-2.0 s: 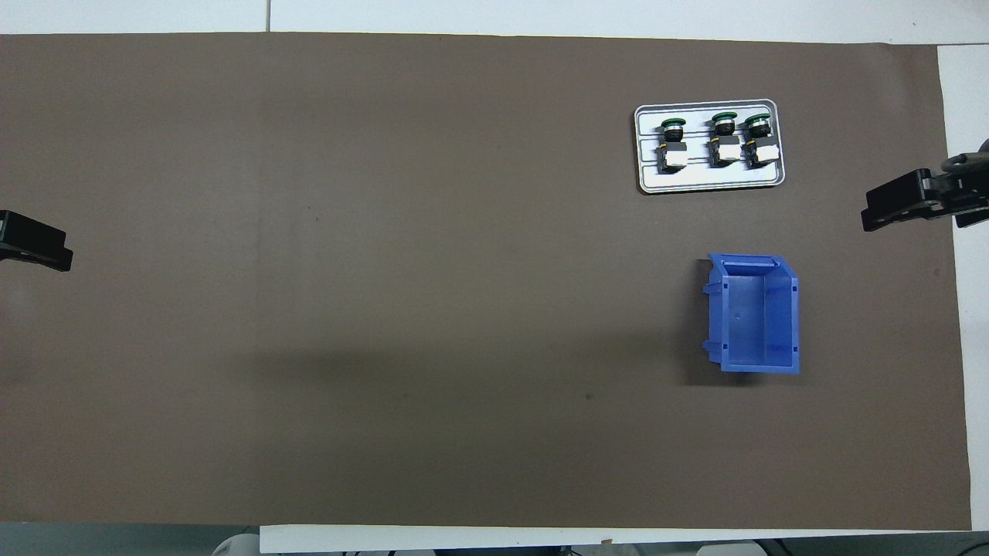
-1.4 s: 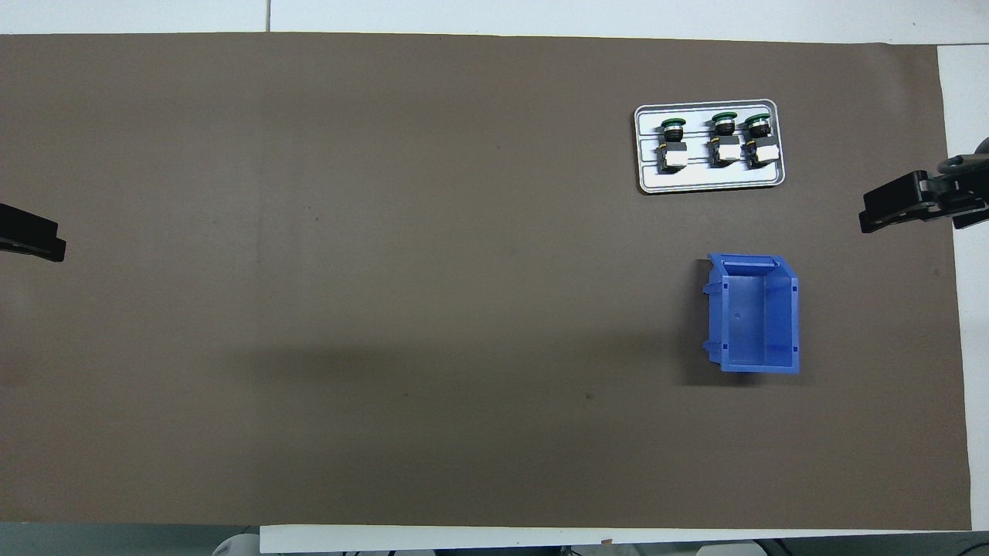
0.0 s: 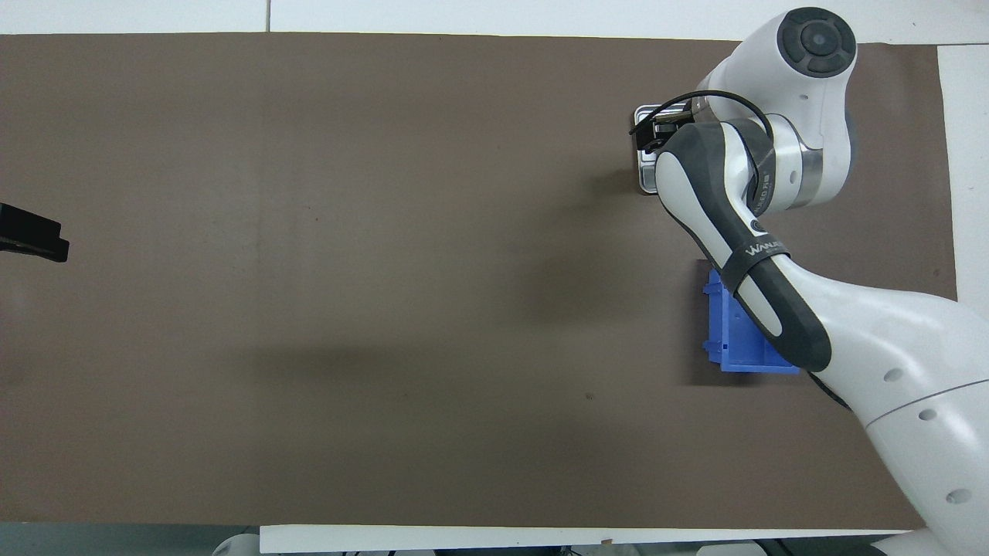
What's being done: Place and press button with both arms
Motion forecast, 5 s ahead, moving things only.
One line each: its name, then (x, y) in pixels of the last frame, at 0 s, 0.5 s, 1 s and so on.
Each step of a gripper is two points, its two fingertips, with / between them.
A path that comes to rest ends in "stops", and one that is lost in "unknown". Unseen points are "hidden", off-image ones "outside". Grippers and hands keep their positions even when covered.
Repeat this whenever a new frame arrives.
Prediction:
green push button: hidden (672, 145) (672, 145) (672, 145) (675, 150) hidden hidden hidden hidden hidden (465, 297)
robot's right gripper: (704, 142)/(648, 148) (704, 147)/(652, 154) (697, 154)/(657, 160) (683, 157)/(660, 161) (693, 182)/(666, 181) (579, 261)/(553, 252) (480, 302)/(461, 286) (448, 301)/(442, 278) (452, 307)/(450, 283) (452, 315)/(448, 274) (489, 270)/(481, 208)

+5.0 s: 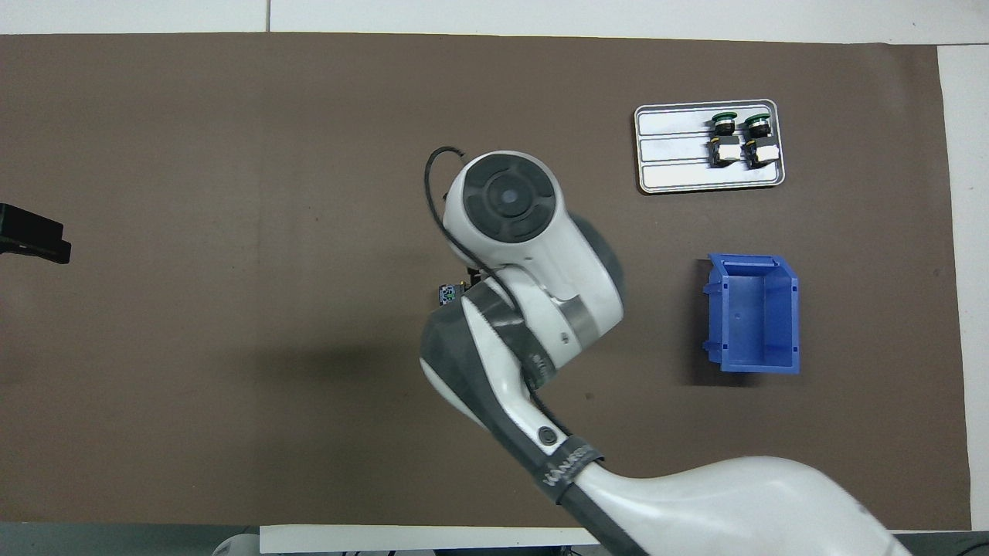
green push button: (465, 297) (465, 297) (465, 297) (465, 297) (465, 297) (465, 297) hidden hidden (467, 300) (453, 277) (452, 261)
robot's left gripper: (57, 253)/outside (166, 251)/(83, 278) (301, 246)/(242, 296) (403, 236)/(379, 295) (460, 253)/(451, 309) (470, 258)/(467, 312) (472, 269)/(472, 321) (472, 277)/(472, 317) (473, 287)/(473, 305) (468, 266)/(468, 286) (444, 254)/(443, 275)
robot's right gripper: (480, 276)/(472, 214) (646, 223)/(614, 161) (840, 232)/(778, 181) (912, 241)/(830, 223) (947, 236)/(862, 234) (938, 244)/(854, 245) stops

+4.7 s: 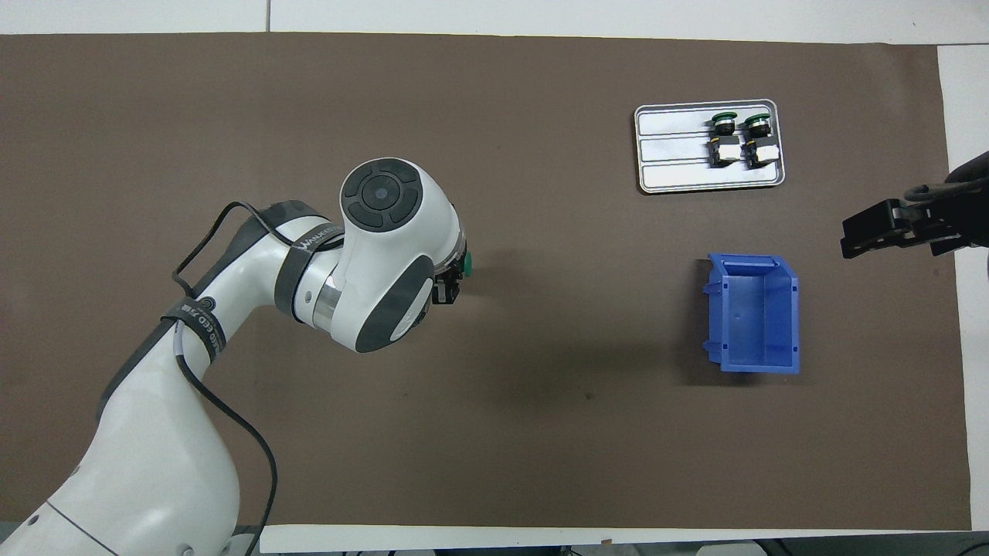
green push button: (447, 266) (455, 258) (464, 249) (469, 242) (456, 242) (435, 242) (426, 245) (424, 247) (433, 256) (437, 263) (438, 266)
robot's left gripper: (454, 254)/(454, 274) (447, 255)/(446, 275) (464, 236)/(463, 256) (470, 229)/(470, 250) (458, 229)/(457, 250) (438, 231)/(437, 252) (431, 236)/(430, 256) (427, 239)/(428, 259) (437, 244)/(438, 264) (439, 251)/(440, 271) (441, 253)/(441, 273)

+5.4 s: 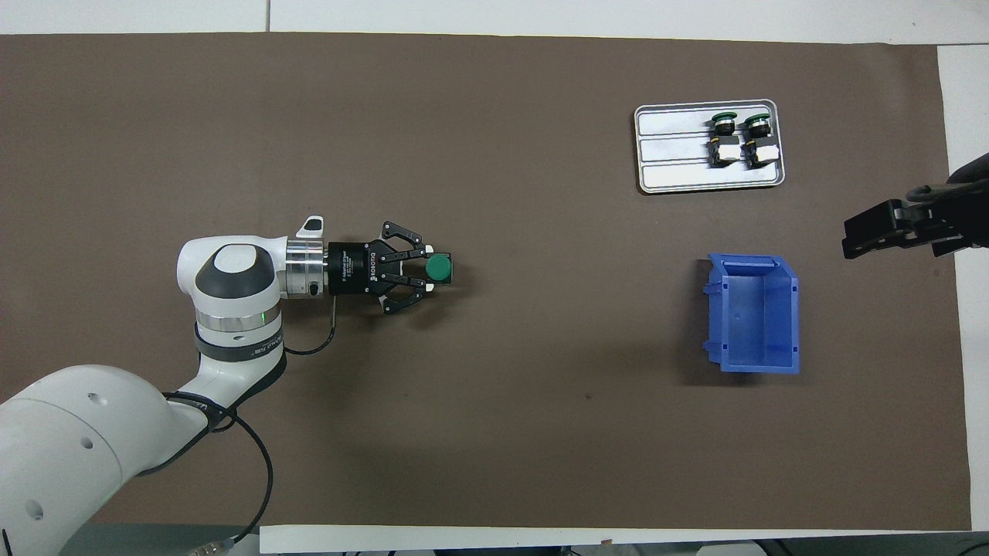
robot's left gripper: (445, 254)/(445, 277) (443, 250)/(444, 278) (442, 240)/(444, 279) (440, 230)/(443, 275) (433, 225)/(435, 272) (421, 246)/(420, 268) (399, 262)/(399, 262) (394, 257)/(394, 257) (400, 241)/(400, 242) (417, 237)/(416, 237) (429, 247)/(428, 248)

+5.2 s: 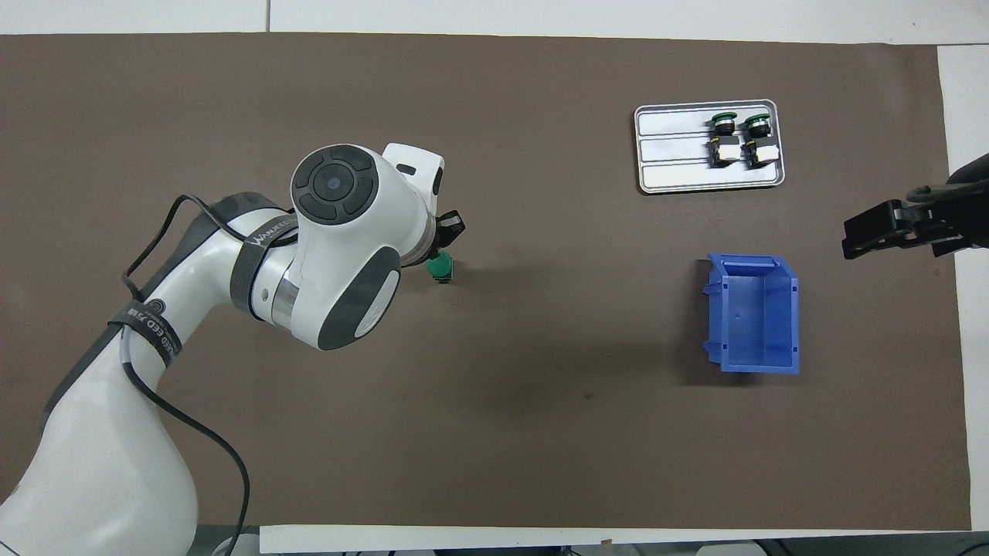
robot's left gripper: (430, 249)/(430, 250) (431, 257)/(431, 257) (439, 258)/(438, 258) (436, 258)/(435, 258) (420, 251)/(420, 251) (378, 229)/(354, 242) (305, 208)/(249, 243) (169, 224)/(100, 252) (87, 249)/(4, 268) (65, 259)/outside (63, 246)/outside
robot's right gripper: (933, 247)/(850, 249) (933, 247)/(850, 249) (933, 247)/(850, 249) (933, 247)/(850, 249) (933, 247)/(850, 249) (933, 247)/(850, 249) (933, 247)/(850, 249) (934, 247)/(850, 249) (909, 240)/(825, 248) (792, 225)/(709, 228) (550, 225)/(474, 219)

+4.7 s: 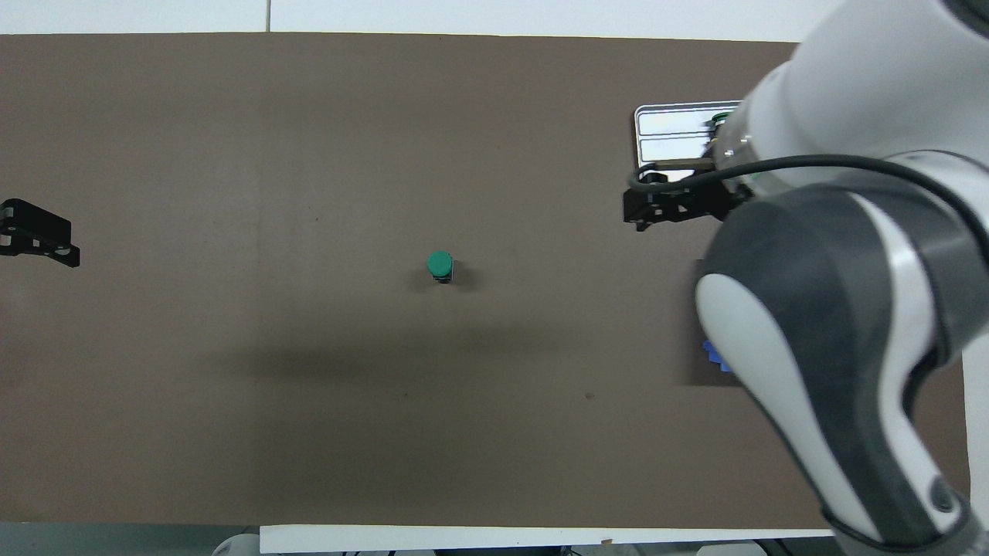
green push button: (440, 267) hidden hidden hidden hidden hidden (740, 266) (761, 275) (765, 284) (759, 289) (753, 292)
robot's left gripper: (67, 257)/outside (57, 244)/outside (46, 247)/outside stops
robot's right gripper: (705, 219)/(623, 219) (493, 229)/(422, 223) (453, 249)/(393, 247) (469, 268)/(415, 269) (452, 268)/(431, 269) (512, 232)/(488, 233) (720, 263)/(694, 268) (776, 282)/(752, 287) (776, 288)/(753, 294) (766, 292)/(744, 296) (760, 296)/(739, 300)

